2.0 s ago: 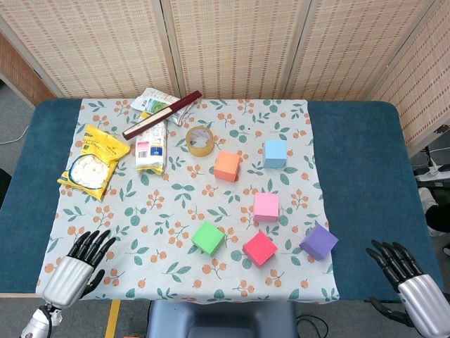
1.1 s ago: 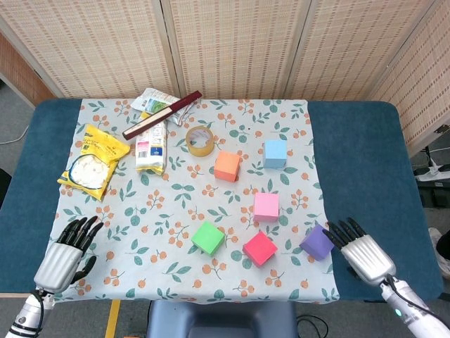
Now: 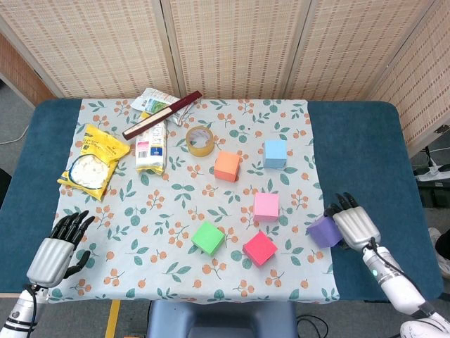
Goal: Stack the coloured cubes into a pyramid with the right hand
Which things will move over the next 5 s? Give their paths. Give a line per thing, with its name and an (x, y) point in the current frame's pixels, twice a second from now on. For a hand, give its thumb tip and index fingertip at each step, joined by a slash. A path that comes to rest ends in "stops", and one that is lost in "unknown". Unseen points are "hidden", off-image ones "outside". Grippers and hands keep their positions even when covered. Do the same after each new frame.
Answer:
purple cube: (325, 232) (326, 208) (302, 203) (292, 204) (288, 205) stops
left hand: (88, 251)/(94, 217) (85, 249)/(91, 214) (82, 247)/(87, 213) (82, 246)/(86, 213) (79, 246)/(84, 212) stops
right hand: (335, 244)/(324, 213) (333, 223)/(330, 192) (308, 216)/(308, 187) (296, 216)/(297, 188) (292, 218)/(291, 189) (290, 219)/(290, 190) (290, 220)/(290, 191) (289, 220)/(290, 190) (288, 219)/(288, 189) (287, 220)/(288, 189) (285, 219)/(286, 184)

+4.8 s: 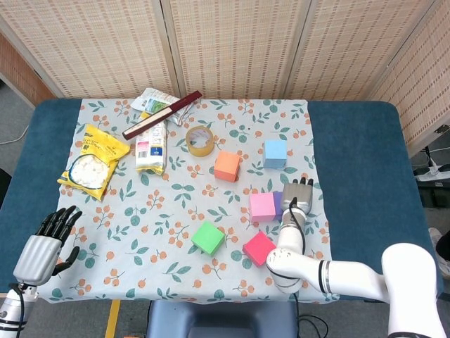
purple cube: (285, 206) (285, 206) hidden (285, 206) (285, 206) (285, 206) (285, 206) (286, 206) (293, 204) (296, 203) (297, 202)
pink cube: (262, 207) (262, 207) (262, 207) (262, 207) (262, 207) (262, 207) (262, 207) (263, 207) (270, 206) (273, 205) (274, 205)
green cube: (208, 238) (208, 238) (208, 238) (208, 238) (208, 238) (208, 238) (214, 229) (237, 210) (245, 207) (248, 208) (250, 209)
right hand: (286, 219)/(286, 187) (283, 218)/(286, 179) (278, 216)/(272, 173) (246, 233)/(230, 198) (221, 247)/(200, 219) (215, 250)/(195, 224) (219, 243)/(201, 216) (238, 225)/(230, 189) (245, 222)/(238, 187) (248, 222)/(242, 187) (250, 223)/(244, 188)

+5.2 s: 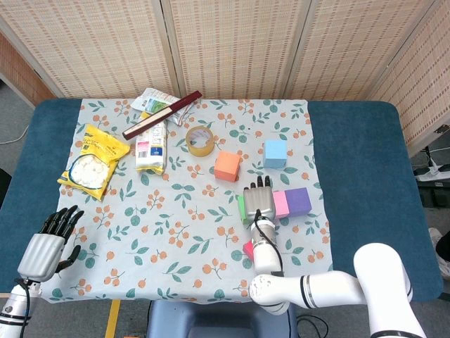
red cube: (259, 249) (259, 249) (259, 249) (259, 249) (259, 249) (259, 249) (259, 249) (259, 249) (258, 236) (271, 210) (269, 199)
right hand: (251, 224)/(245, 189) (253, 223)/(248, 188) (256, 225)/(250, 189) (258, 226)/(252, 188) (259, 230)/(247, 191) (268, 259)/(244, 221) (267, 262)/(243, 230) (267, 262)/(250, 235) (268, 250)/(253, 219) (278, 225)/(269, 190) (271, 213)/(263, 178)

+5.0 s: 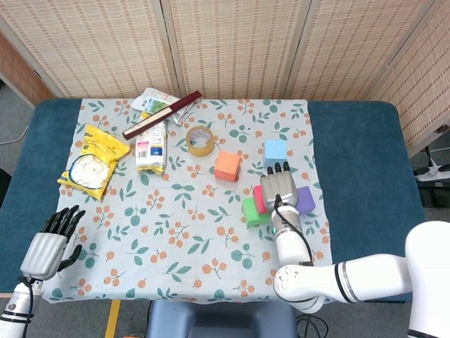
light blue cube: (275, 154) (275, 154) (275, 154) (275, 154) (275, 154) (275, 154) (275, 154) (275, 154) (275, 155) (275, 146) (291, 149)
right hand: (271, 213)/(263, 178) (274, 216)/(265, 180) (274, 217)/(265, 181) (273, 217)/(264, 181) (275, 213)/(265, 168) (292, 176)/(291, 130) (285, 165)/(286, 125) (275, 169)/(276, 133) (273, 169)/(275, 139) (272, 159)/(275, 128) (296, 164)/(291, 130)

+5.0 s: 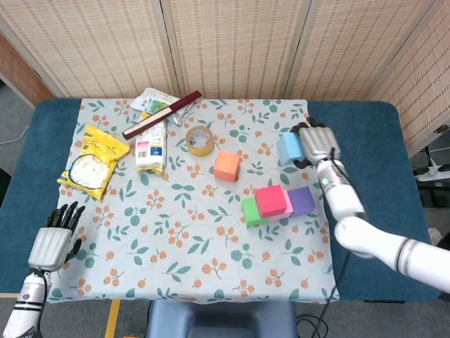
light blue cube: (291, 149) (319, 187) (303, 196) (299, 195) (297, 196) (296, 197) (295, 197) (296, 197) (296, 197) (296, 197) hidden
left hand: (79, 239)/(84, 206) (80, 239)/(86, 206) (78, 239)/(83, 207) (77, 239)/(82, 207) (78, 240)/(83, 207) (78, 240)/(83, 207) (78, 240)/(82, 207) (78, 240)/(82, 207) (78, 240)/(83, 206) (74, 237)/(78, 204) (67, 232)/(67, 198)
right hand: (296, 164)/(291, 130) (326, 202)/(317, 170) (310, 210)/(300, 179) (305, 208)/(295, 178) (301, 209)/(292, 179) (299, 210)/(290, 180) (298, 210)/(288, 179) (299, 209)/(287, 169) (304, 200)/(294, 157) (282, 181)/(278, 137) (250, 173)/(251, 132)

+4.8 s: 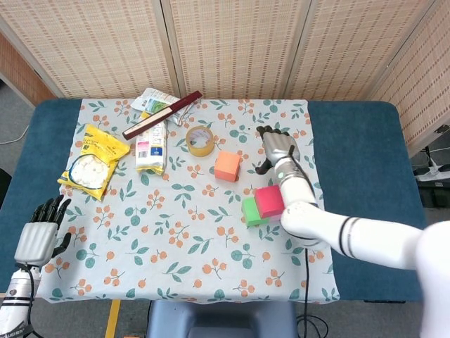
orange cube: (227, 166) (227, 166) (227, 166) (227, 166) (224, 162) (221, 154) (240, 154) (284, 177) (294, 191) (290, 193) (288, 191)
left hand: (69, 233)/(70, 199) (63, 231)/(63, 197) (61, 229)/(60, 195) (60, 229)/(60, 195) (61, 230)/(60, 195) (61, 230)/(61, 196) (65, 233)/(66, 199) (72, 237)/(75, 204) stops
right hand: (257, 170)/(257, 128) (240, 177)/(242, 139) (232, 180)/(235, 146) (231, 177)/(235, 147) (229, 174)/(232, 145) (227, 167)/(228, 137) (250, 167)/(244, 135) (299, 187)/(285, 156) (308, 200)/(293, 171) (304, 201)/(289, 173) (302, 200)/(287, 172)

